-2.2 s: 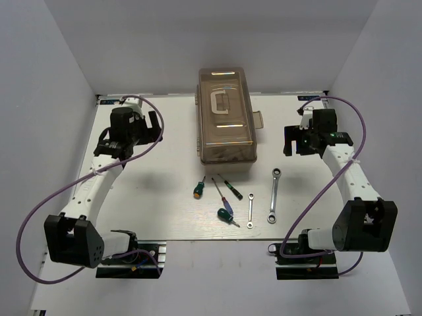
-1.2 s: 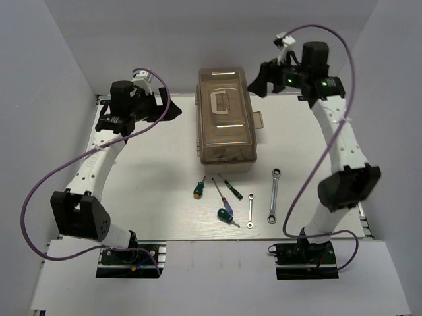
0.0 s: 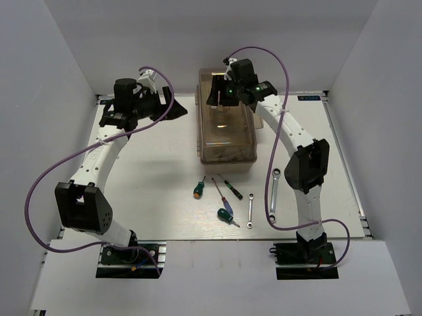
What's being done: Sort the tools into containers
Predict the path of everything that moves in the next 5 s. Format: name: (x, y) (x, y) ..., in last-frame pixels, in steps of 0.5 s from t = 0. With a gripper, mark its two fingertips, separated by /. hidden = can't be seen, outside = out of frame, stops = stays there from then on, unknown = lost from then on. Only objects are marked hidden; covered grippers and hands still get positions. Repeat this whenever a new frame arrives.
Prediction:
beige toolbox with translucent lid: (227, 118) (227, 118) (225, 118) (224, 119) (223, 119) (223, 119) (223, 119) (223, 119) (222, 117) (217, 115) (209, 120)
robot's left gripper: (173, 112)/(186, 111) (173, 106)/(186, 105) (183, 91)/(193, 88) (200, 95)/(207, 91) (210, 99)/(216, 95) (213, 100)/(218, 97) (218, 102)/(219, 100) (218, 101)/(220, 100) (214, 98)/(216, 97) (167, 103)/(168, 102) (138, 109)/(149, 102)
robot's right gripper: (208, 103)/(220, 103) (208, 106)/(216, 108) (212, 104)/(214, 105) (212, 102)/(214, 103) (211, 102)/(213, 103) (213, 102)/(219, 105) (263, 92)/(274, 96) (257, 120)/(266, 124) (259, 122)/(260, 123) (270, 117)/(271, 117) (273, 113)/(281, 117)

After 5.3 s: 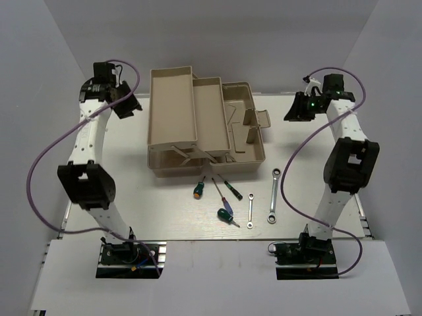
large silver wrench: (274, 196) (276, 196) (277, 197) (278, 188) (278, 164) (266, 134) (244, 138) (239, 146) stops
robot's left gripper: (133, 113)/(141, 109) (161, 123)/(174, 122) (173, 173)/(185, 174) (189, 181)/(201, 184) (202, 193)/(215, 197) (227, 186)/(236, 191) (244, 200)/(254, 207) (248, 209)/(255, 213) (254, 209)/(260, 212) (253, 211)/(255, 212) (254, 209)/(256, 210)
robot's right gripper: (284, 119)/(289, 120) (275, 186)/(287, 185) (274, 192)/(284, 192) (279, 194)/(282, 194) (283, 173)/(287, 174) (263, 126)/(265, 126) (240, 129)/(247, 132) (273, 116)/(281, 120) (283, 130)/(290, 134) (286, 134)/(292, 139) (289, 135)/(294, 141)

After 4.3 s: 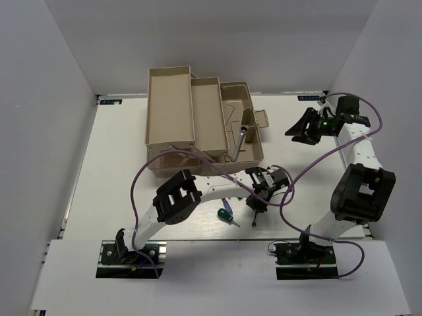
small silver wrench: (257, 210) (257, 210) (252, 209) (256, 210) (260, 211) (262, 212) (261, 211) (259, 206) (256, 198) (259, 174) (250, 145)
robot's left gripper: (253, 210)/(258, 212) (253, 210)/(255, 211) (252, 208)/(253, 209) (259, 201)/(259, 201) (255, 203)/(261, 208) (258, 208)/(264, 213) (258, 212)/(260, 214) (256, 211)/(258, 212) (255, 199)/(256, 200) (259, 172)/(261, 173) (249, 146)/(251, 146)
robot's right gripper: (286, 133)/(292, 139) (288, 135)/(294, 140) (290, 138)/(295, 143) (291, 138)/(297, 144) (292, 139)/(298, 145) (292, 139)/(298, 145) stops

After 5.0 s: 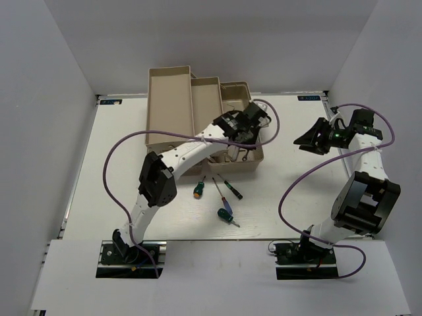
small silver wrench: (251, 145) (241, 144) (240, 144) (240, 144) (240, 144) (240, 144) (240, 144) (240, 144) (240, 144) (240, 144) hidden
thin black and green screwdriver: (231, 188) (231, 188) (231, 188) (231, 188) (235, 182) (228, 157) (206, 118) (198, 122) (195, 124) stops
blue and red screwdriver: (223, 197) (223, 197) (223, 197) (223, 197) (223, 197) (223, 197) (223, 197) (223, 197) (225, 197) (235, 191) (242, 177)
stubby green screwdriver: (228, 217) (228, 217) (228, 217) (228, 217) (228, 217) (228, 217) (228, 217) (228, 217) (224, 220) (215, 229) (210, 235)
robot's left gripper: (249, 146)/(251, 146) (241, 125)/(251, 126) (232, 141)/(232, 141) (179, 190)/(193, 193) (187, 196)/(193, 197) (210, 195)/(221, 198) (219, 195)/(232, 196) (217, 205)/(229, 205) (223, 203)/(231, 204) (229, 201)/(233, 201) (238, 183)/(242, 184)
robot's right gripper: (294, 142)/(299, 147) (287, 152)/(294, 154) (257, 195)/(259, 191) (238, 199)/(244, 190) (237, 194)/(238, 192) (249, 170)/(251, 167) (209, 128)/(211, 127) (223, 128)/(233, 125) (248, 139)/(259, 138) (250, 146)/(266, 145) (261, 144)/(261, 144)

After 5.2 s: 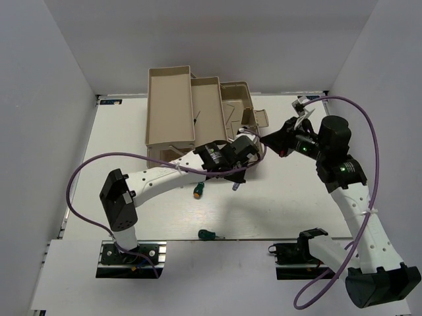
blue and red screwdriver: (242, 171) (235, 158) (233, 149) hidden hidden (206, 109) (208, 126) stops
robot's left gripper: (237, 175)/(241, 176) (229, 159)/(232, 161) (227, 152)/(230, 154) (188, 110)/(191, 109) (194, 107)/(198, 106) (204, 112)/(208, 111) (203, 113)/(218, 113) (211, 142)/(211, 142) (198, 166)/(207, 172) (178, 191)/(197, 196) (164, 199)/(184, 199)
robot's right gripper: (263, 138)/(263, 138) (262, 130)/(262, 130) (263, 125)/(263, 125) (268, 152)/(278, 148) (265, 155)/(277, 151) (265, 157)/(278, 153) (264, 159)/(272, 156) (262, 153)/(262, 153) (254, 162)/(256, 158) (240, 228)/(236, 213) (222, 239)/(219, 223)

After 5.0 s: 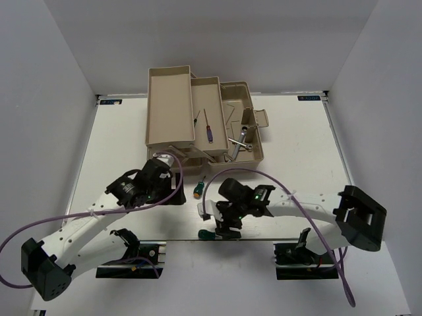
stubby green screwdriver: (210, 236) (210, 236) (213, 224) (240, 192) (210, 121) (179, 124) (163, 132) (158, 134) (159, 134) (159, 134) hidden
robot's left gripper: (164, 199)/(184, 199) (153, 207)/(174, 201) (162, 207)/(183, 204) (179, 193)/(199, 196) (186, 189)/(205, 192) (185, 193)/(203, 197) (186, 193)/(203, 197) (196, 190)/(204, 192) (204, 191)/(213, 194) (193, 128)/(204, 129) (164, 119)/(180, 118)
robot's right gripper: (222, 239)/(219, 223) (209, 243)/(208, 229) (212, 231)/(212, 222) (238, 195)/(242, 187) (199, 117)/(205, 112) (167, 117)/(176, 110) (200, 115)/(211, 104) (221, 138)/(232, 129) (238, 137)/(238, 137) (257, 143)/(260, 141) (238, 171)/(241, 161)

